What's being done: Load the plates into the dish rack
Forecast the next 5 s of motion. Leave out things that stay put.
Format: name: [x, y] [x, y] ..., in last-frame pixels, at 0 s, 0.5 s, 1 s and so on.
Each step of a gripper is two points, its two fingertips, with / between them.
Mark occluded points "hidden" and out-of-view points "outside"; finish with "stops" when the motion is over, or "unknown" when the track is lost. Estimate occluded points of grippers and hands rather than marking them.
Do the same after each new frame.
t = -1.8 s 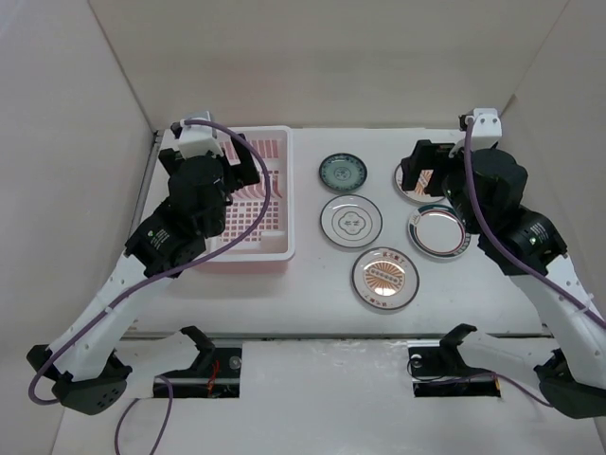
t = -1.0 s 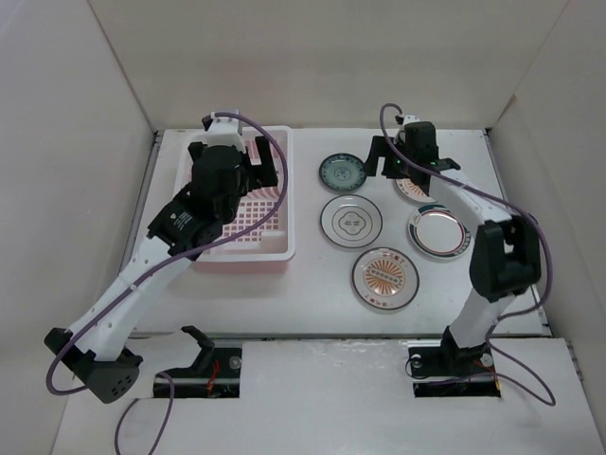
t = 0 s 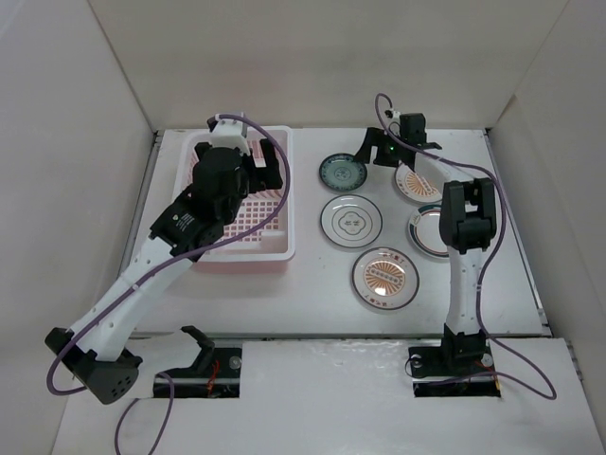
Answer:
small blue patterned plate: [343, 173] [343, 173] [341, 173] [337, 175] [347, 173] [340, 145] [319, 158] [314, 158] [288, 148] [250, 134] hidden
robot's left gripper: [235, 161]/[277, 160] [233, 160]/[275, 160] [233, 161]/[275, 160] [233, 161]/[274, 160] [233, 161]/[274, 160] [247, 161]/[286, 161] [263, 150]/[299, 152] [283, 152]/[294, 153] [279, 153]/[281, 153] [213, 128]/[215, 128] [180, 151]/[182, 151]
robot's right gripper: [355, 160]/[374, 162] [352, 168]/[369, 171] [353, 172]/[364, 175] [358, 177]/[358, 177] [367, 176]/[367, 176] [376, 126]/[376, 126] [340, 152]/[340, 152] [332, 151]/[332, 151] [328, 152]/[334, 148] [331, 157]/[342, 154] [328, 165]/[342, 161]

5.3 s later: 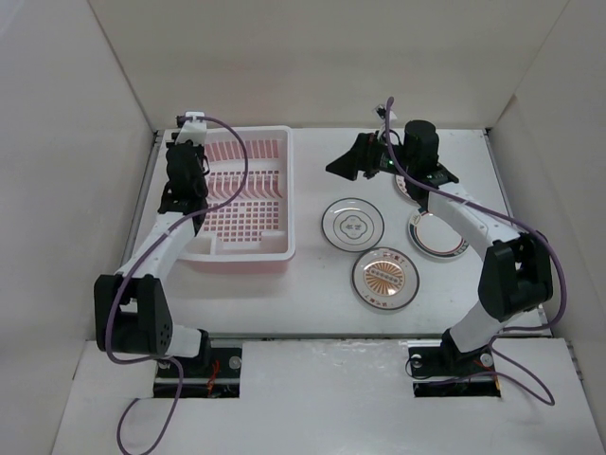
robot's left gripper: [178, 145]/[180, 145] [183, 156]/[185, 156] [190, 163]/[192, 163] [193, 168]/[195, 168] [195, 171]/[197, 171] [193, 175]/[202, 175] [191, 171]/[218, 172] [199, 147]/[236, 145] [267, 120]/[305, 130] [270, 126]/[308, 137] [268, 126]/[306, 136]
robot's right gripper: [326, 167]/[341, 162] [326, 168]/[340, 163] [326, 168]/[340, 163] [327, 167]/[341, 162] [327, 168]/[341, 163] [327, 168]/[341, 163] [327, 168]/[341, 163] [342, 164]/[364, 163] [375, 196]/[395, 200] [360, 205]/[378, 207] [362, 208]/[372, 209]

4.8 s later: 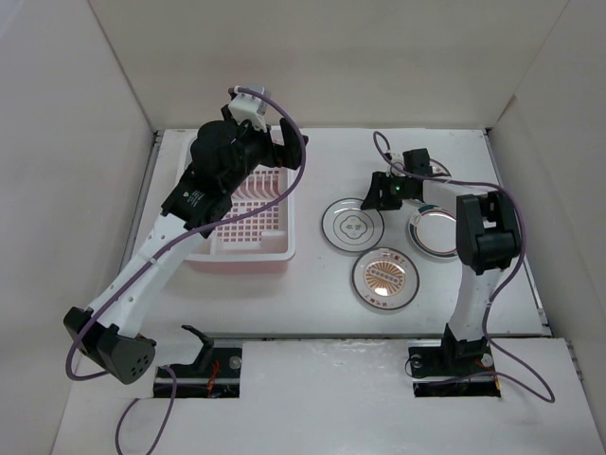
white plate with thin dark rim: [353, 225] [352, 225] [348, 224] [346, 219] [349, 207] [356, 173] [355, 168] [356, 164] [345, 157] hidden hidden
robot's left gripper: [269, 126]/[306, 136] [268, 126]/[306, 137] [268, 126]/[306, 137] [266, 126]/[305, 136] [267, 127]/[305, 136] [285, 139]/[319, 149] [311, 165]/[338, 177] [333, 168]/[335, 169] [321, 162]/[323, 162] [240, 139]/[243, 139] [214, 165]/[216, 165]
robot's right gripper: [362, 208]/[373, 209] [364, 209]/[372, 209] [368, 211]/[370, 211] [367, 213]/[368, 213] [375, 196]/[375, 196] [386, 162]/[386, 162] [384, 156]/[385, 156] [385, 152]/[385, 152] [371, 157]/[377, 154] [369, 163]/[381, 165] [363, 166]/[376, 166]

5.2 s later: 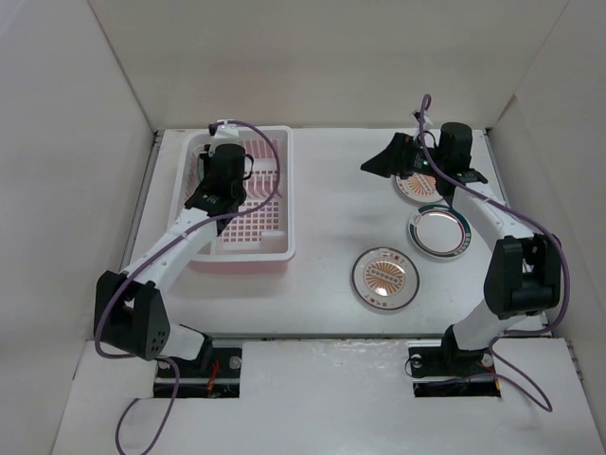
orange sunburst plate: [422, 180] [422, 180] [422, 180] [422, 180] [422, 180] [422, 180] [422, 180] [420, 179] [413, 179] [407, 176] [371, 168]
robot's left gripper: [209, 165]/[211, 165] [213, 173]/[215, 173] [217, 178]/[219, 178] [211, 176]/[227, 175] [227, 161]/[263, 162] [270, 151]/[305, 160] [278, 154]/[312, 164] [280, 155]/[314, 166] [278, 157]/[313, 167] [277, 157]/[312, 167] [288, 158]/[322, 168]
robot's right gripper: [361, 166]/[375, 167] [360, 167]/[373, 167] [359, 166]/[372, 166] [359, 166]/[373, 166] [382, 159]/[400, 162] [442, 167]/[460, 180] [435, 177]/[449, 191] [436, 179]/[447, 190] [440, 189]/[440, 189] [431, 189]/[431, 189] [404, 154]/[404, 154]

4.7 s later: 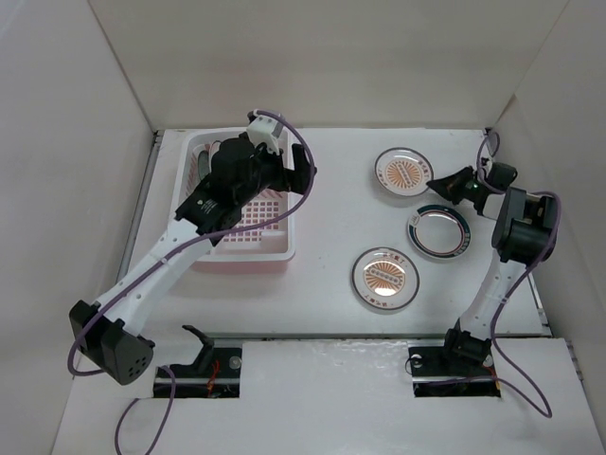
orange sunburst plate: [403, 172] [347, 166] [333, 165] [327, 172] [302, 170] hidden hidden hidden hidden hidden hidden
robot's left gripper: [281, 158]/[316, 168] [290, 155]/[323, 164] [278, 149]/[313, 157] [308, 155]/[310, 155] [264, 144]/[265, 144] [220, 142]/[222, 143] [226, 147]/[227, 147] [230, 153]/[231, 153] [227, 156]/[236, 158] [214, 145]/[249, 150] [277, 124]/[316, 136]
robot's right gripper: [428, 183]/[428, 183] [374, 156]/[374, 156] [360, 158]/[360, 158] [351, 163]/[351, 163] [354, 156]/[357, 157] [347, 161]/[366, 163] [346, 164]/[367, 164] [345, 163]/[366, 163] [345, 164]/[365, 164] [348, 165]/[370, 165] [433, 184]/[459, 200]

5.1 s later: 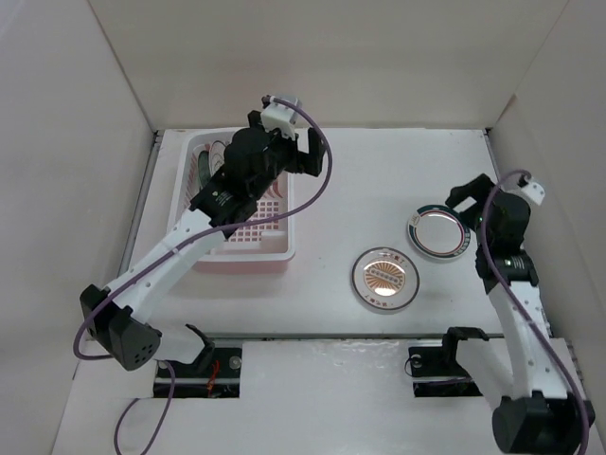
white plate with green and red rim: [439, 231] [439, 231] [439, 231] [438, 228] [434, 222] [431, 215] [427, 200] [424, 172] [378, 174] [361, 169] [263, 121]
robot's left gripper: [287, 132]/[325, 144] [300, 143]/[335, 157] [304, 145]/[338, 159] [304, 145]/[339, 160] [305, 146]/[339, 161] [303, 146]/[338, 160] [302, 146]/[337, 160] [316, 144]/[348, 160] [329, 156]/[355, 172] [344, 165]/[346, 166] [244, 127]/[247, 126]
robot's right gripper: [455, 189]/[481, 210] [441, 247]/[458, 273] [439, 251]/[451, 277] [447, 241]/[455, 264] [446, 229]/[452, 247] [447, 238]/[447, 239] [450, 233]/[450, 234] [459, 189]/[459, 190] [405, 176]/[405, 175] [383, 176]/[394, 170] [378, 175]/[393, 173]

